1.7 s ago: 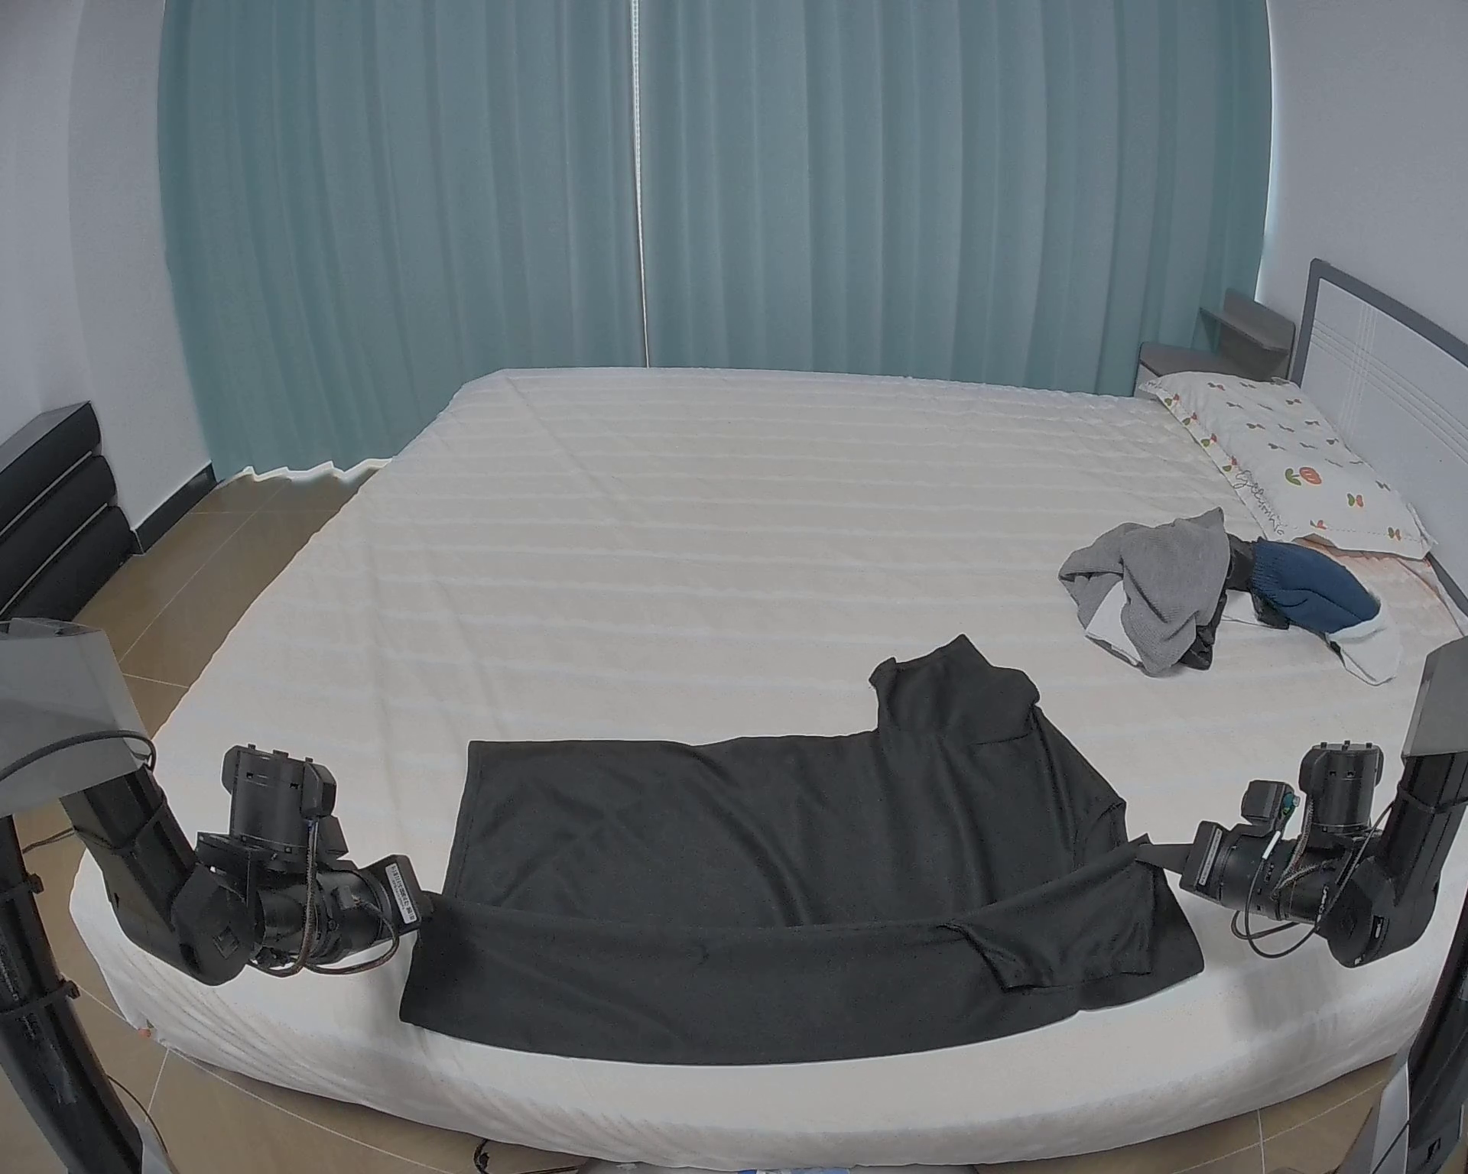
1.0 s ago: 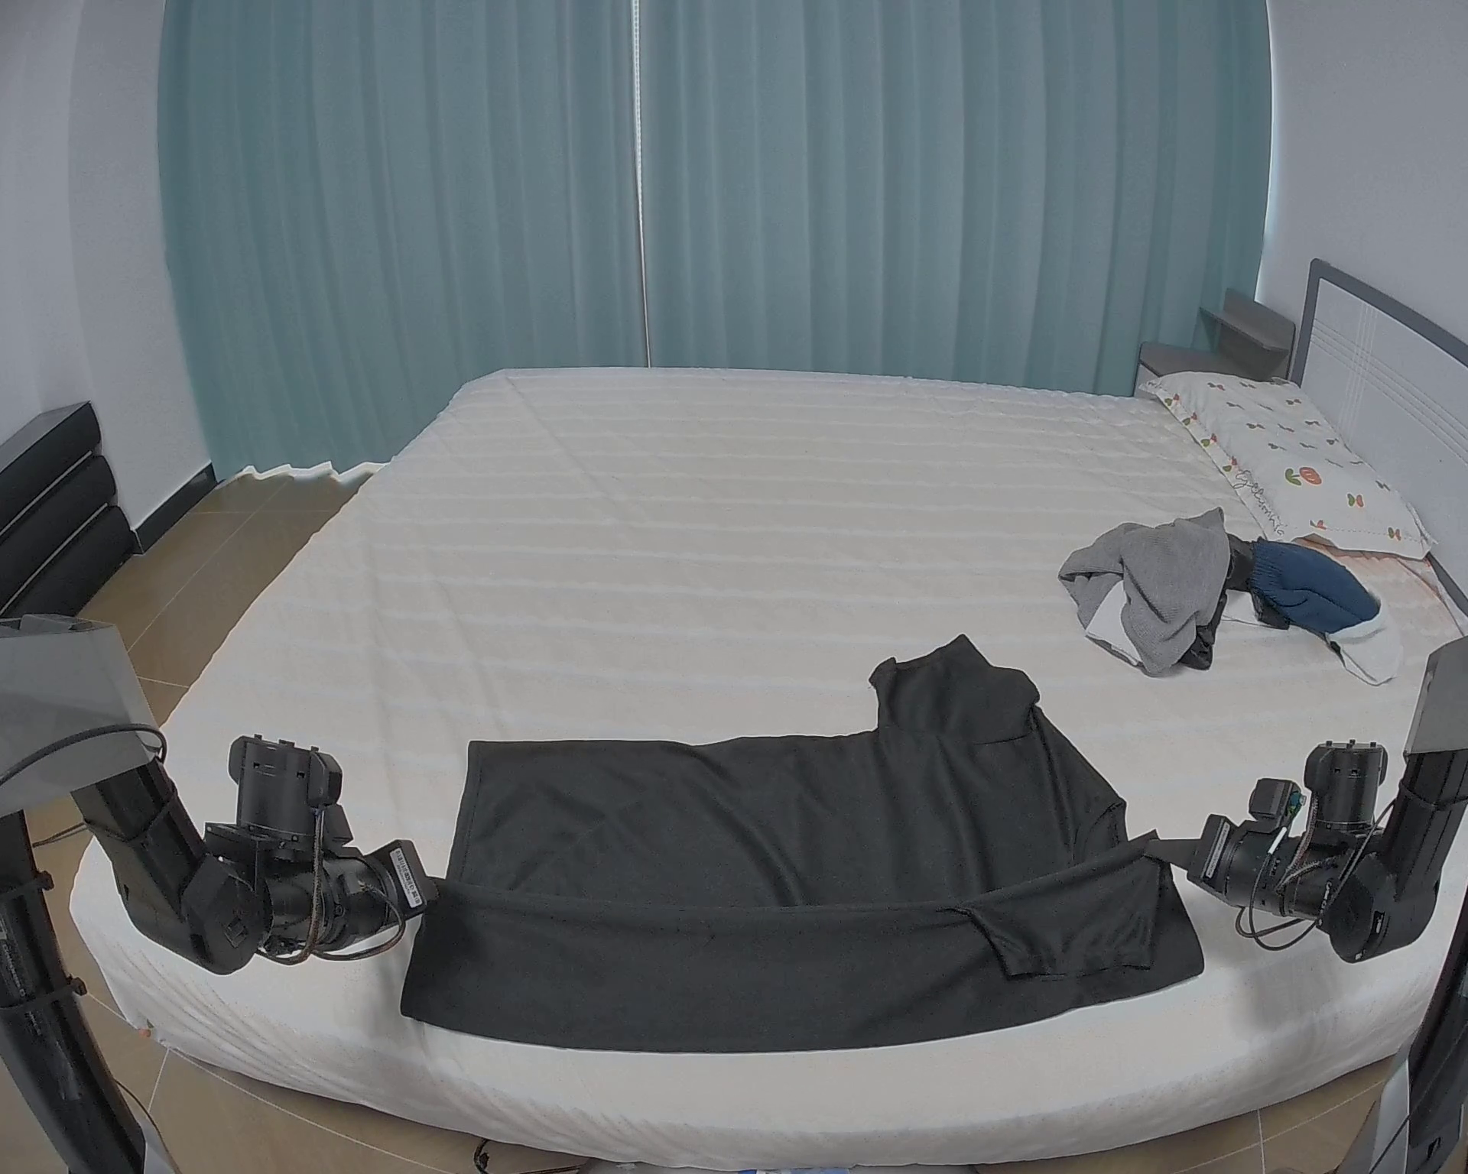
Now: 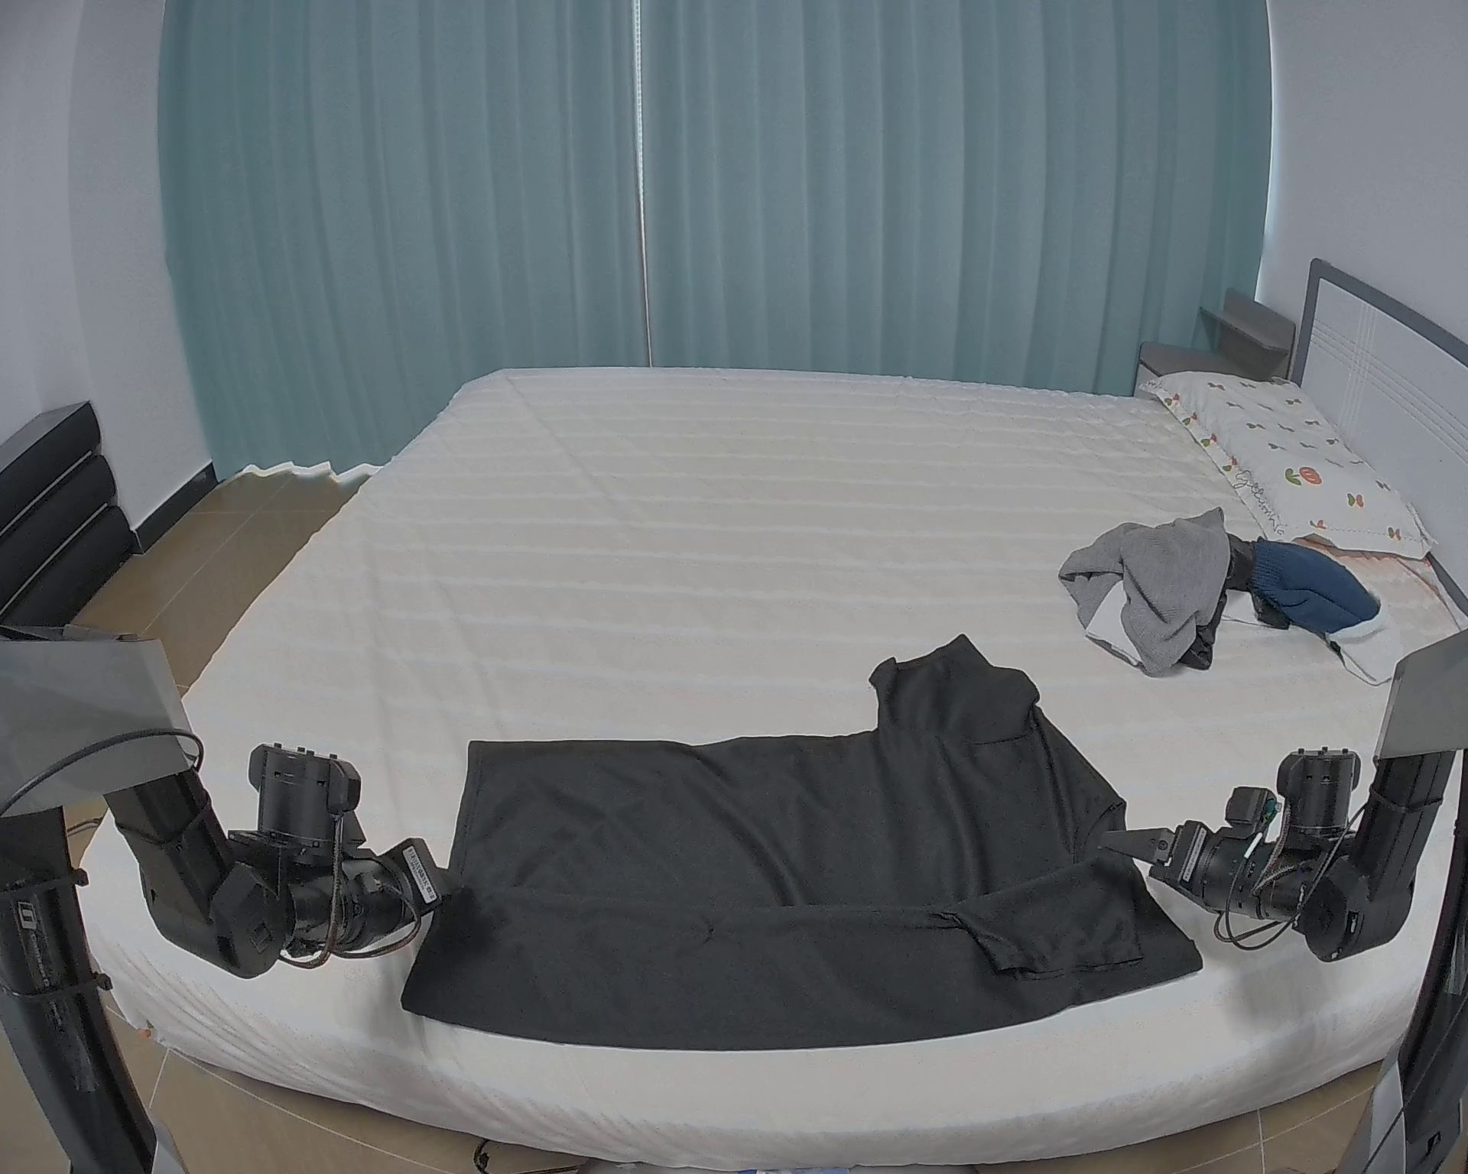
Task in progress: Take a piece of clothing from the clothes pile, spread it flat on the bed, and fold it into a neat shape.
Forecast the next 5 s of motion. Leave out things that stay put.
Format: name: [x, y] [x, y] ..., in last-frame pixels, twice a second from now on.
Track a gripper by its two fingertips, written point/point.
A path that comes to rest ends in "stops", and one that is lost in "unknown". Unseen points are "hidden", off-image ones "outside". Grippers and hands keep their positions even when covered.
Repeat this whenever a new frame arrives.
robot's left gripper: [420, 900]/[464, 875] [398, 890]/[471, 835] [400, 884]/[471, 828] [408, 819]/[477, 759] [439, 769]/[498, 710] [454, 765]/[509, 709] [475, 752]/[486, 741] [456, 741]/[459, 738] [447, 731]/[450, 728] stops
robot's right gripper: [1109, 829]/[1156, 862] [1122, 803]/[1158, 852] [1107, 824]/[1143, 874] [1103, 830]/[1140, 880] [1106, 833]/[1143, 883] [1102, 835]/[1140, 884] [1102, 794]/[1140, 842] [1076, 701]/[1121, 754] [1039, 682]/[1096, 722] [1064, 736]/[1082, 750] [1098, 759]/[1101, 762]

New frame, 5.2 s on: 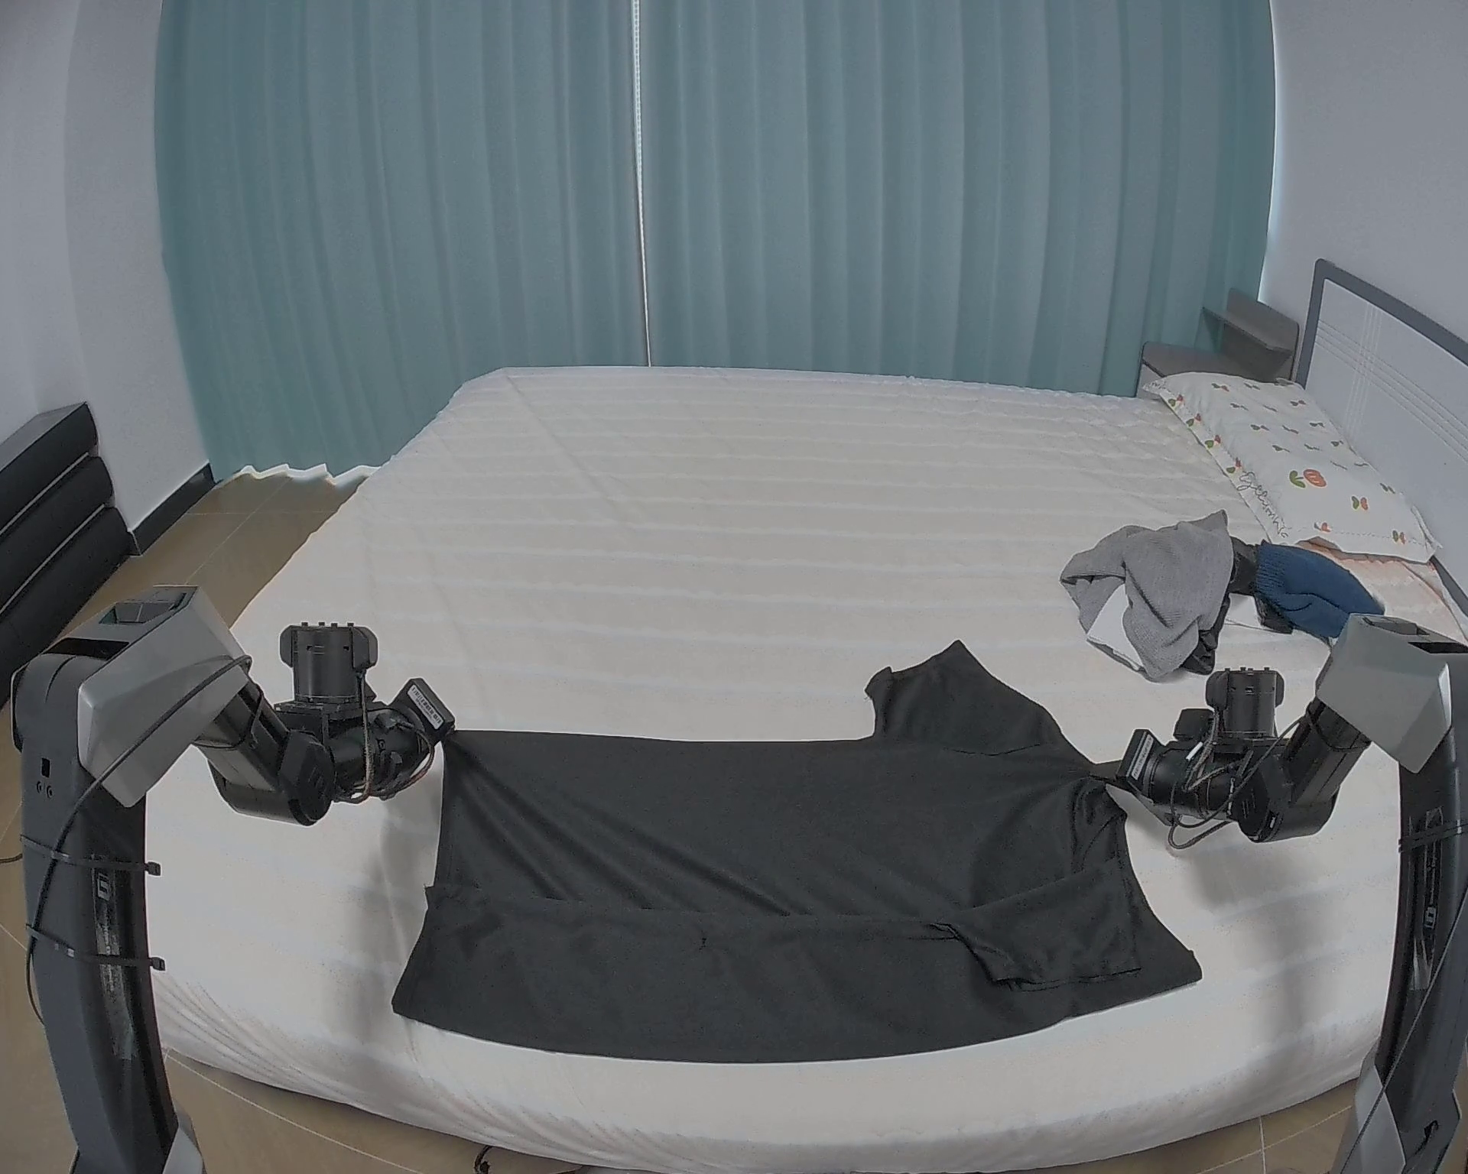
black T-shirt: [803, 876] [803, 878] [803, 878] [803, 878] [797, 865] [792, 859] [787, 861] [786, 875] [789, 896] [791, 917] [791, 919]
robot's left gripper: [445, 730]/[448, 727] [446, 734]/[449, 731] [445, 740]/[448, 736] [447, 741]/[450, 738] [441, 730]/[444, 726] [428, 712]/[432, 709] [425, 721]/[429, 719] [415, 777]/[419, 775] [417, 859]/[422, 858] [421, 884]/[426, 883] [419, 885]/[425, 884]
robot's right gripper: [1099, 763]/[1102, 765] [1061, 708]/[1108, 748] [1011, 675]/[1063, 713] [1026, 692]/[1032, 696] [1043, 662]/[1046, 664] [1064, 617]/[1067, 620] [1080, 642]/[1083, 645] [1099, 705]/[1101, 708] [1104, 790]/[1108, 792] [1117, 817]/[1121, 818] [1124, 826]/[1127, 827]

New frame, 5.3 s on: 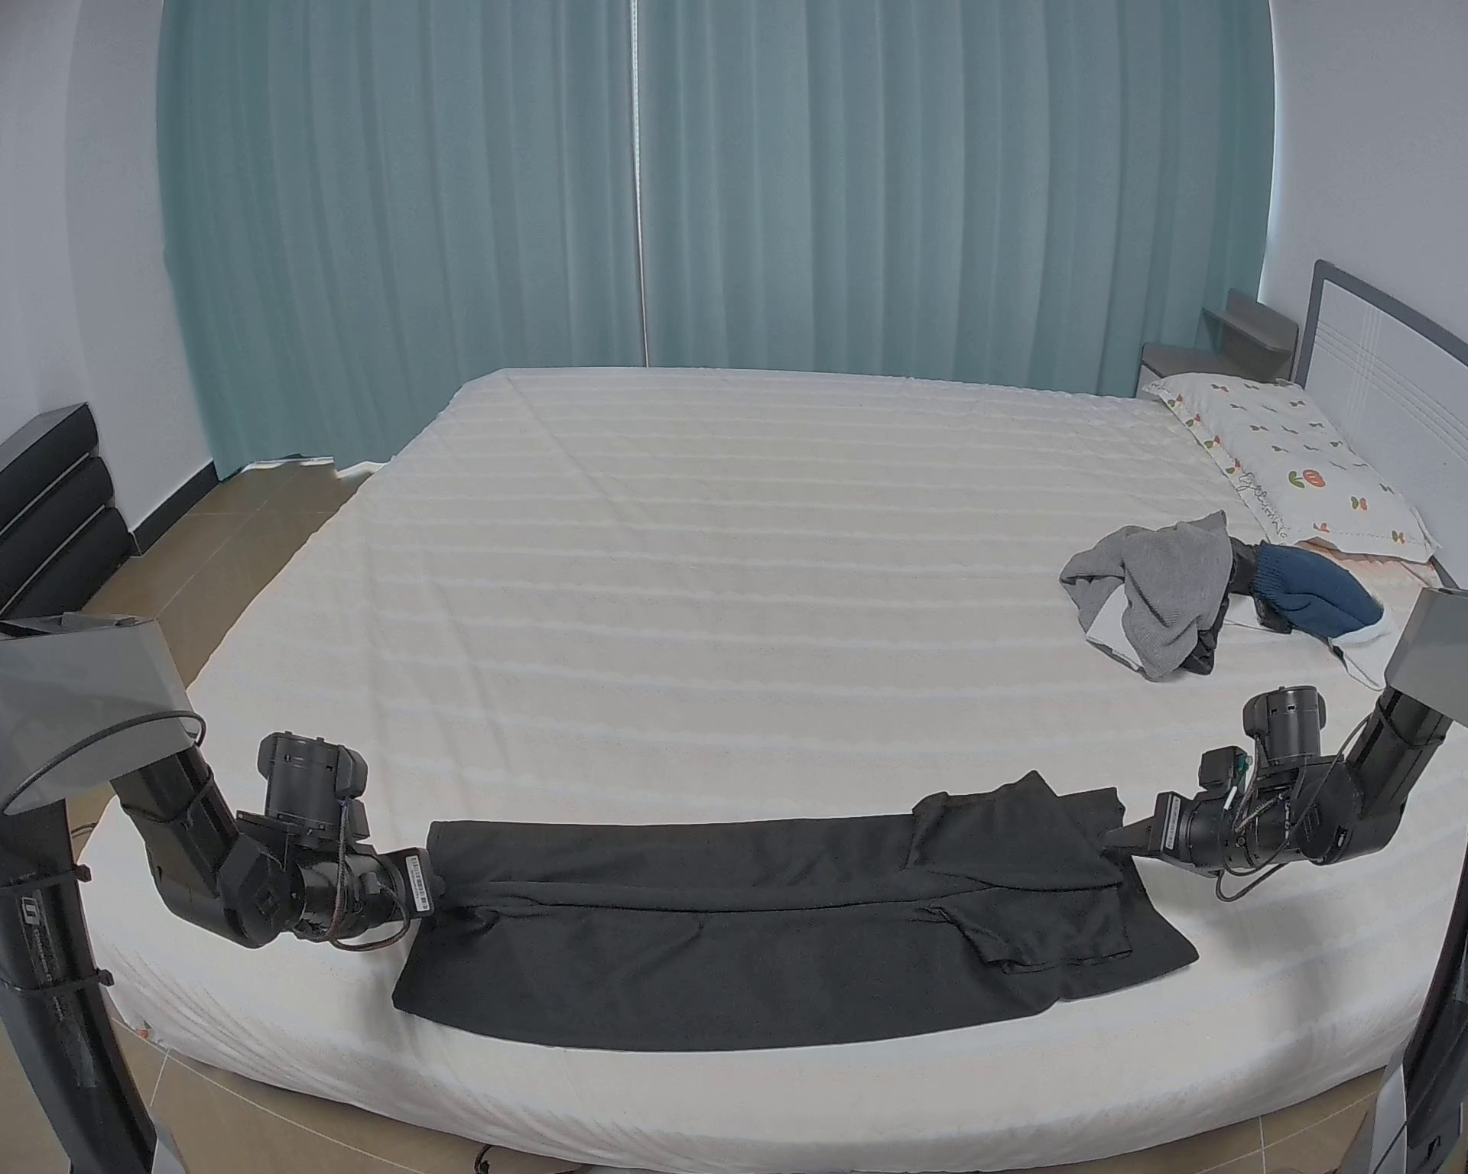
robot's left gripper: [396, 895]/[447, 885] [380, 873]/[467, 843] [417, 840]/[490, 787] [434, 839]/[467, 814] [428, 819]/[432, 817] [427, 820]/[431, 817] [427, 821]/[430, 817] [400, 849]/[460, 800] [376, 894]/[436, 828] [395, 911]/[453, 837] [418, 881]/[456, 841]
robot's right gripper: [1105, 825]/[1138, 838] [1097, 761]/[1151, 807] [1093, 746]/[1137, 812] [1111, 765]/[1157, 830] [1099, 753]/[1145, 816] [1107, 780]/[1115, 790] [1121, 748]/[1124, 753] [1107, 725]/[1142, 786] [1101, 735]/[1145, 801] [1109, 766]/[1143, 850] [1091, 773]/[1130, 859]

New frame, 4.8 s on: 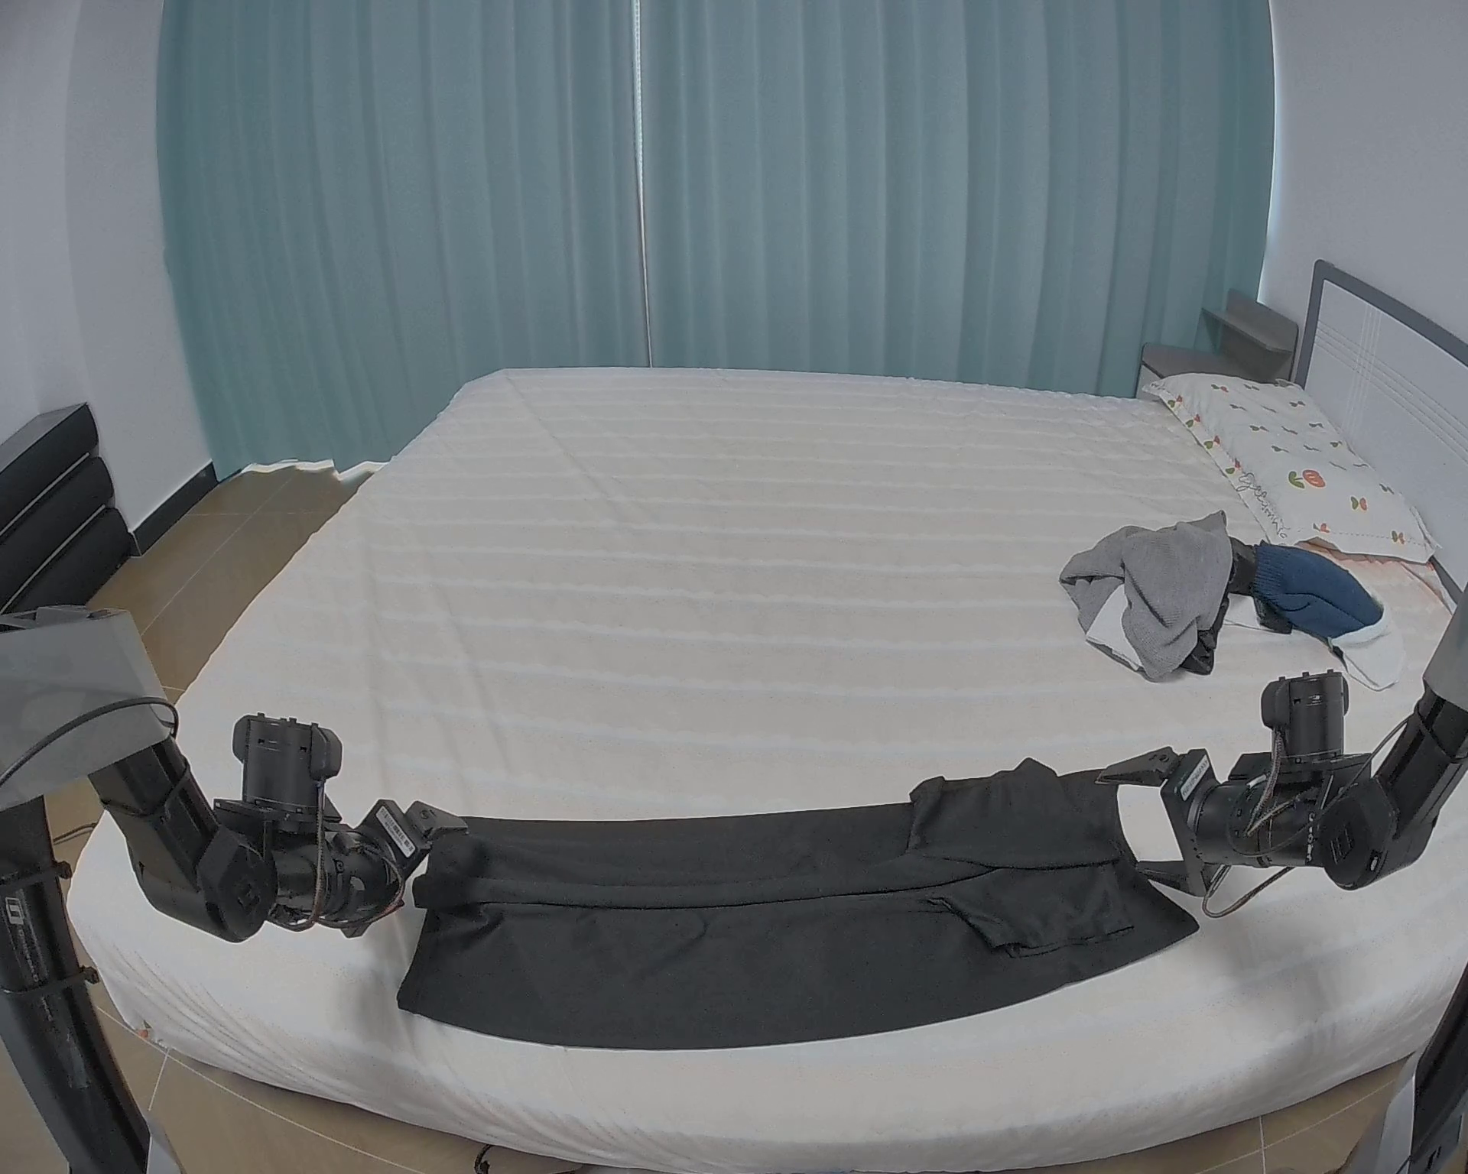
robot's left gripper: [403, 900]/[464, 830] [433, 858]/[436, 854] [431, 842]/[435, 839] [430, 841]/[433, 837] [428, 838]/[432, 834] [420, 833]/[423, 829] [417, 874]/[421, 871] [388, 903]/[456, 856] [402, 852]/[466, 789] [437, 823]/[445, 815] [426, 814]/[430, 810]
robot's right gripper: [1108, 768]/[1143, 855] [1078, 756]/[1123, 838] [1064, 789]/[1118, 866] [1038, 782]/[1090, 862] [1071, 817]/[1074, 821] [1084, 774]/[1087, 778] [1092, 839]/[1096, 842] [1063, 807]/[1122, 859] [1092, 774]/[1134, 855] [1103, 775]/[1140, 857] [1106, 774]/[1137, 861]

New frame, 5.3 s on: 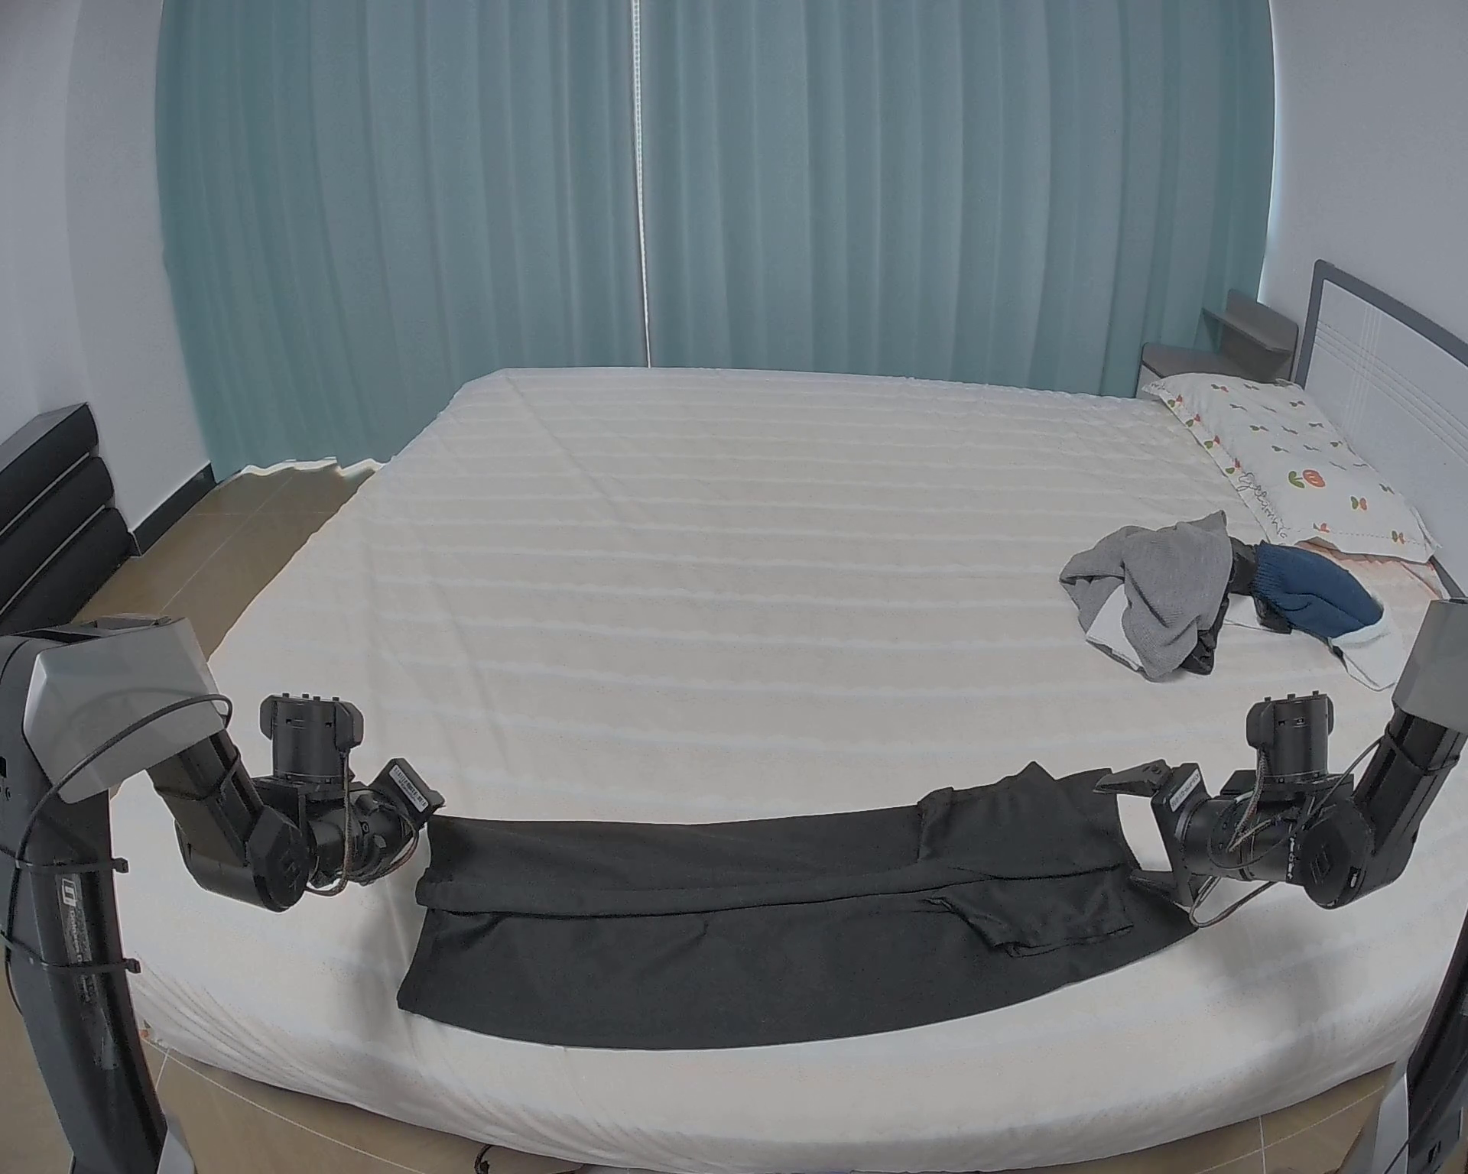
robot's left gripper: [412, 827]/[443, 792] [407, 861]/[473, 807] [404, 883]/[475, 840] [425, 843]/[487, 775] [458, 894]/[529, 834] [421, 889]/[499, 838] [411, 894]/[487, 857] [434, 913]/[511, 880] [424, 915]/[505, 892] [462, 920]/[495, 912] [469, 908]/[475, 907]

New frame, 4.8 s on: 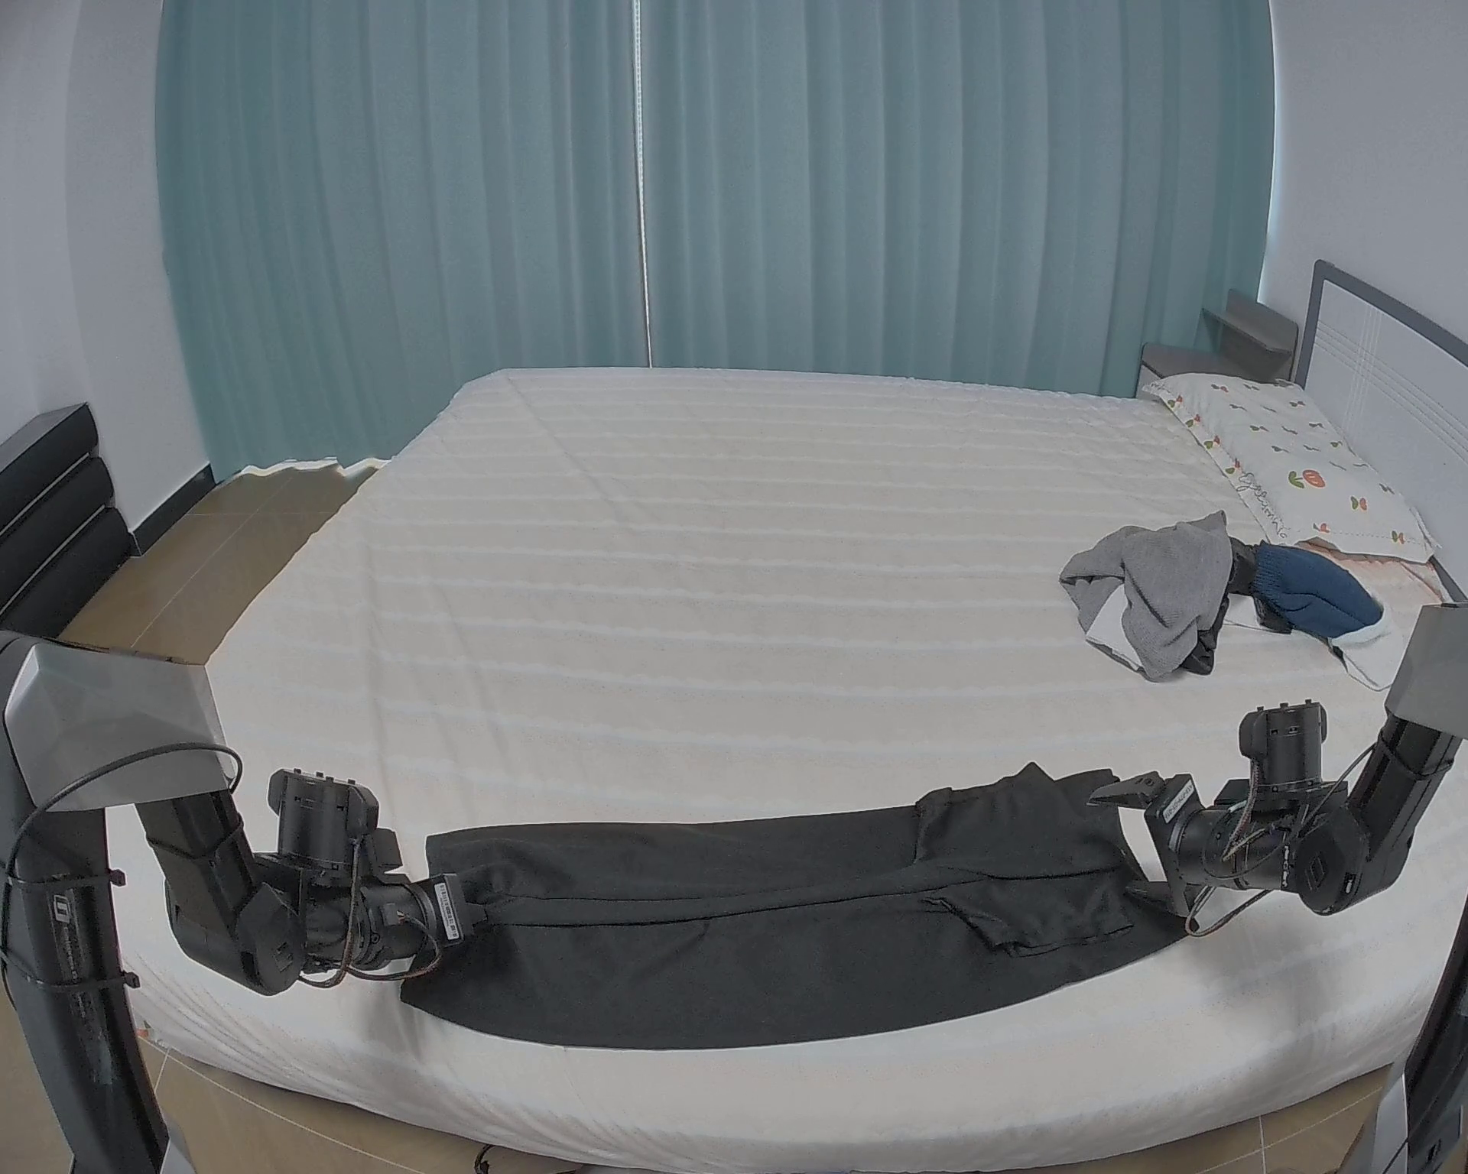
black T-shirt: [791, 915] [791, 906] [787, 877] [777, 869] [763, 862] [725, 860] [666, 858] [650, 867] [649, 869] [655, 869] [739, 870]
robot's left gripper: [473, 914]/[479, 913] [469, 902]/[475, 900] [470, 874]/[476, 872] [484, 829]/[490, 825] [521, 821]/[527, 817] [604, 783]/[611, 779] [685, 782]/[692, 779] [683, 808]/[779, 773] [630, 821]/[729, 764] [536, 860]/[604, 776] [468, 872]/[515, 780]
robot's right gripper: [1098, 790]/[1132, 875] [1118, 772]/[1149, 858] [1119, 771]/[1150, 857] [1118, 772]/[1149, 858] [1118, 770]/[1149, 857] [1115, 771]/[1147, 858] [1112, 773]/[1143, 859] [1109, 775]/[1141, 861] [1107, 776]/[1139, 862] [1085, 780]/[1127, 859] [992, 806]/[1078, 848]

